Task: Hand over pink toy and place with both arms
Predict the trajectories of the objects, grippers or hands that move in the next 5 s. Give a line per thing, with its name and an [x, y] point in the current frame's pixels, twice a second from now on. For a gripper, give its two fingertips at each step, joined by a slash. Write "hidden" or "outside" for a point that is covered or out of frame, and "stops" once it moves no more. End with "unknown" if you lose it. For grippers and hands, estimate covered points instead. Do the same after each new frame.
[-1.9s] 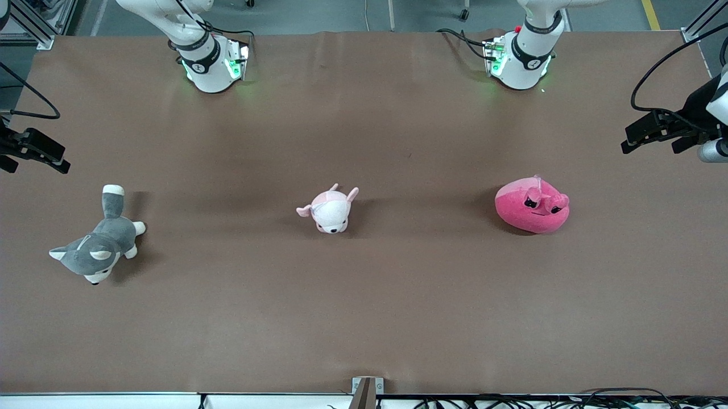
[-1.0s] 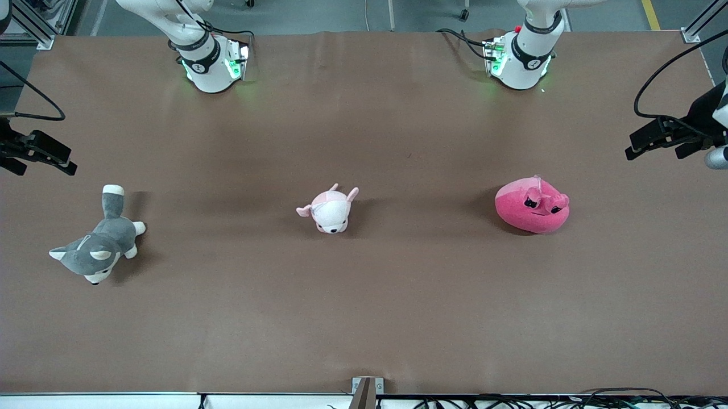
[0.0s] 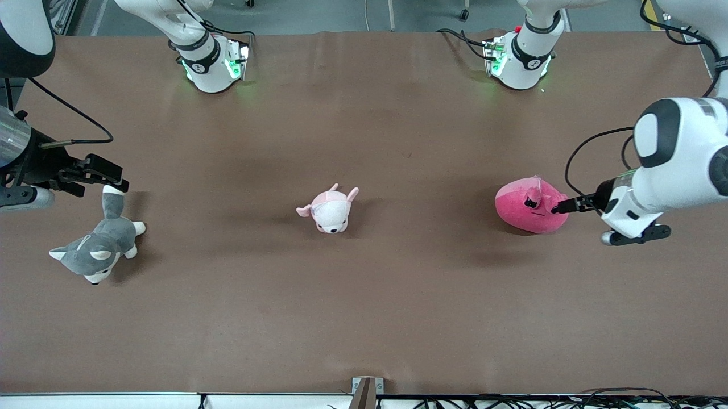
bright pink round plush toy: [532, 206] [532, 206] [532, 206] [532, 215] [473, 207] [381, 173] [332, 175] [314, 176] stops
robot's left gripper: [562, 209]/[596, 204] [548, 207]/[580, 201] [554, 207]/[566, 203] [551, 206]/[555, 205] [497, 192]/[500, 190] [384, 159]/[388, 157] [318, 158]/[321, 156] stops
robot's right gripper: [84, 192]/[125, 188] [89, 190]/[129, 186] [99, 190]/[137, 184] [113, 188]/[144, 183] [147, 186]/[171, 178] [183, 181]/[205, 171] [222, 165]/[245, 154] [248, 156]/[271, 144] [253, 159]/[275, 147] [256, 159]/[278, 148] [266, 163]/[288, 151]

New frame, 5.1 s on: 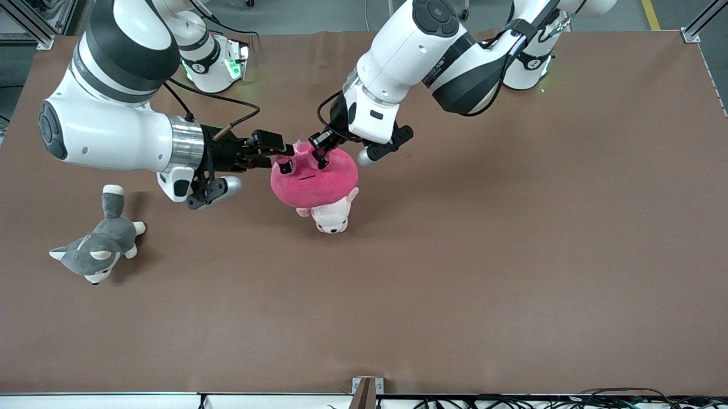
bright pink round plush toy: [314, 176] [314, 176] [314, 179] [287, 190] [253, 192] [224, 216] [204, 233] [215, 232] [221, 231] [216, 233] [214, 234]
robot's left gripper: [316, 157]/[318, 156] [316, 157]/[318, 156] [316, 158]/[319, 156] [309, 163]/[330, 153] [347, 145]/[385, 134] [466, 128]/[512, 117] [555, 153]/[604, 146] [616, 156]/[663, 155] [629, 150]/[675, 148] [634, 156]/[681, 154] [640, 164]/[687, 163]
robot's right gripper: [272, 163]/[293, 151] [281, 163]/[300, 153] [285, 164]/[287, 161] [284, 163]/[286, 161] [224, 173]/[226, 171] [182, 205]/[184, 204] [186, 220]/[187, 219] [192, 221]/[194, 220] [196, 222]/[198, 221] [196, 225]/[197, 224] [183, 231]/[191, 227]

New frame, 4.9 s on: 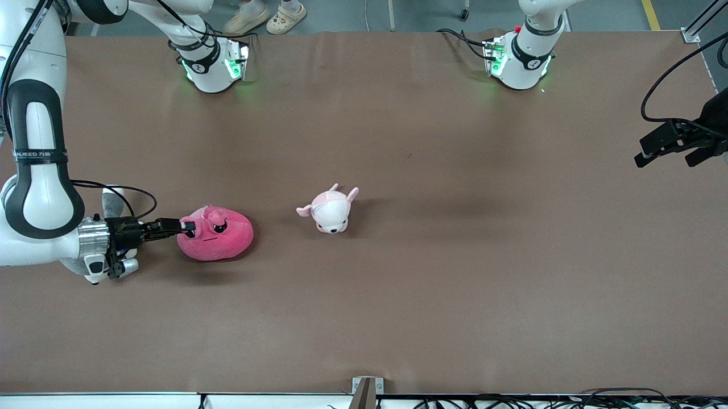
robot's right gripper: [190, 228]/[194, 225] [129, 235]/[151, 228] [70, 209]/[100, 206] [29, 191]/[73, 195] [4, 185]/[48, 192] [13, 179]/[57, 185] [22, 163]/[67, 167] [34, 167]/[77, 170] stops

